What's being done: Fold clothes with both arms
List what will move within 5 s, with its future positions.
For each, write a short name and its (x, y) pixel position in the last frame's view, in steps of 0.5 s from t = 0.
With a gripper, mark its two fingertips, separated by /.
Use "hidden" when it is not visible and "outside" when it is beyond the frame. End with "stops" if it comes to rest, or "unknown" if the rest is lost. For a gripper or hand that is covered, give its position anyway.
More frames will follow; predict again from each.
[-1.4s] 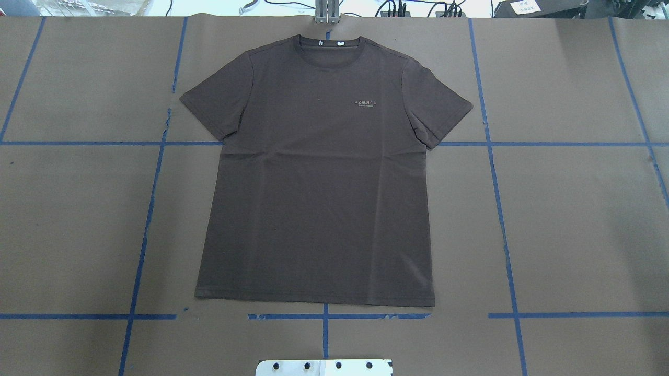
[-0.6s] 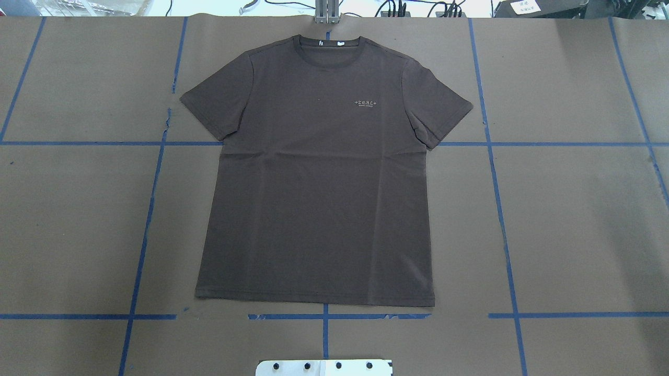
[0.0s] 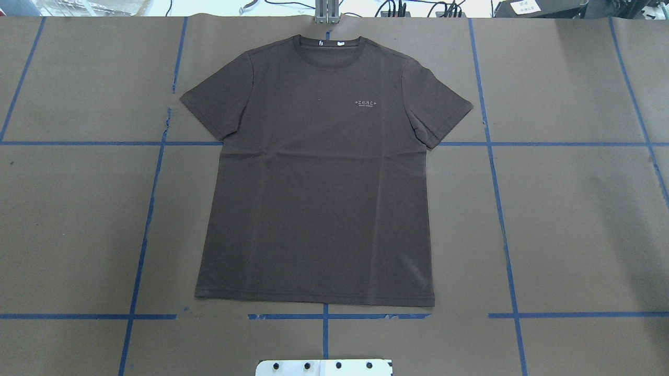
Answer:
robot's right gripper: outside outside (579, 63)/(612, 66) (477, 84)/(504, 88) (463, 99)/(487, 102) (460, 102)/(482, 105) (460, 102)/(480, 104) (460, 102)/(475, 104) (463, 102)/(464, 102) (436, 89)/(436, 89) (395, 96)/(395, 96)

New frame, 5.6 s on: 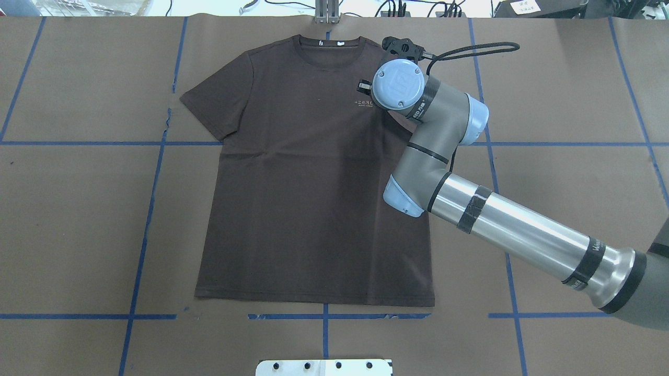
robot's left gripper: outside outside outside outside/(17, 83) (93, 74)/(111, 77) (155, 78)/(171, 78) (174, 89)/(188, 89) (176, 91)/(190, 91) (178, 95)/(191, 95) (185, 96)/(187, 96) (199, 88)/(199, 88)
robot's right gripper: (382, 96)/(382, 96) (379, 92)/(380, 92) (371, 72)/(391, 80) (426, 50)/(466, 56) (541, 55)/(583, 54) (611, 61)/(650, 57) stops

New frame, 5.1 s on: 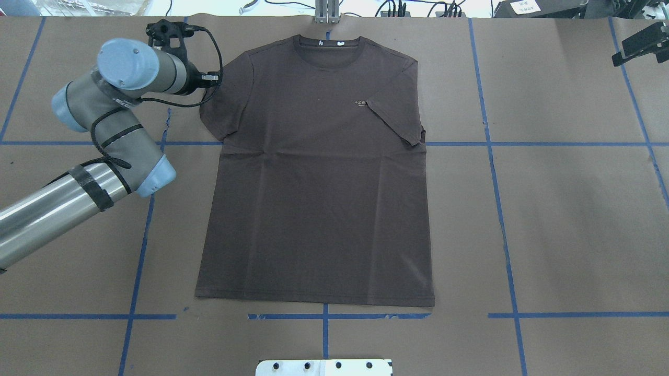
robot's left gripper: (210, 84)/(210, 84) (264, 90)/(264, 90) (266, 96)/(271, 96) (241, 102)/(277, 104) (221, 148)/(259, 151) (209, 231)/(247, 230) (201, 284)/(223, 281) (193, 290)/(214, 287) (192, 292)/(213, 289) (201, 292)/(210, 291) (209, 291)/(209, 291)
robot's right gripper: (615, 62)/(655, 58) (615, 60)/(655, 57) (611, 59)/(652, 56) (571, 78)/(613, 82) (485, 156)/(528, 166) (429, 251)/(472, 264) (421, 279)/(464, 293) (420, 279)/(463, 293) (421, 279)/(464, 293) (421, 279)/(464, 293) (422, 285)/(464, 299)

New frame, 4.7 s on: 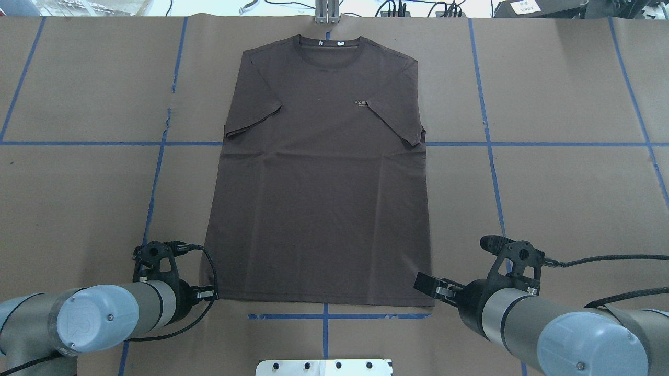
dark brown T-shirt: (322, 175) (323, 175) (323, 175) (324, 175) (324, 175) (324, 175) (324, 175) (324, 177) (325, 180) (325, 182) (318, 224)
robot's left gripper: (206, 291)/(207, 291) (211, 291)/(211, 291) (214, 291)/(215, 291) (217, 290)/(218, 290) (217, 290)/(218, 290) (217, 290)/(218, 290) (217, 290)/(218, 289) (217, 289)/(218, 289) (217, 289)/(218, 289) (222, 296)/(223, 296) (189, 324)/(190, 323)
robot's right gripper: (421, 279)/(464, 293) (423, 291)/(463, 305) (416, 296)/(449, 307) (420, 300)/(446, 309) (422, 302)/(445, 310) (423, 302)/(443, 309) (423, 299)/(438, 304) (423, 297)/(442, 303) (429, 299)/(432, 300) (429, 293)/(430, 294) (453, 313)/(454, 314)

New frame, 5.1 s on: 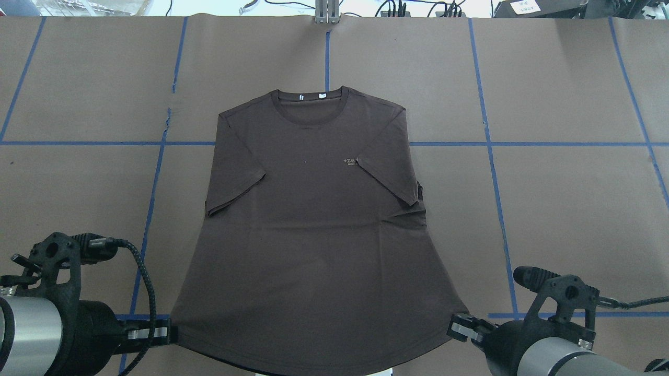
dark brown T-shirt: (316, 238) (313, 213) (316, 189) (317, 177) (314, 172) (311, 168) stops
robot's left gripper: (176, 332)/(177, 332) (196, 264)/(197, 264) (191, 164)/(192, 164) (211, 126)/(212, 126) (217, 115)/(218, 115) (216, 112)/(216, 113) (211, 113)/(216, 113) (180, 123)/(211, 128) (179, 177)/(202, 176) (193, 206)/(212, 204) (199, 215)/(213, 213)
robot's right gripper: (463, 318)/(464, 319) (448, 272)/(448, 272) (446, 186)/(447, 186) (426, 139)/(427, 139) (414, 124)/(415, 125) (415, 122)/(416, 122) (413, 122)/(421, 125) (398, 123)/(431, 133) stops

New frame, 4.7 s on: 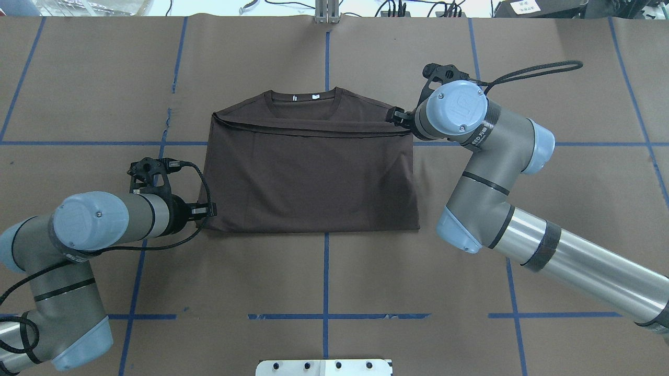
dark brown T-shirt: (310, 167) (305, 165) (300, 164) (289, 154) (271, 134) (260, 123) stops
robot's left gripper: (195, 212)/(214, 210) (203, 215)/(208, 214) (196, 214)/(196, 214) (179, 144)/(180, 144) (170, 67)/(171, 67) (165, 48)/(177, 51) (161, 46)/(195, 55) (165, 56)/(200, 64) stops
robot's right gripper: (398, 122)/(434, 133) (399, 123)/(434, 133) (399, 123)/(434, 134) (399, 123)/(434, 134) (396, 122)/(432, 133) (386, 121)/(421, 134) (341, 120)/(375, 135) (329, 133)/(357, 143) (332, 141)/(359, 148) (335, 145)/(358, 151) (342, 147)/(345, 148)

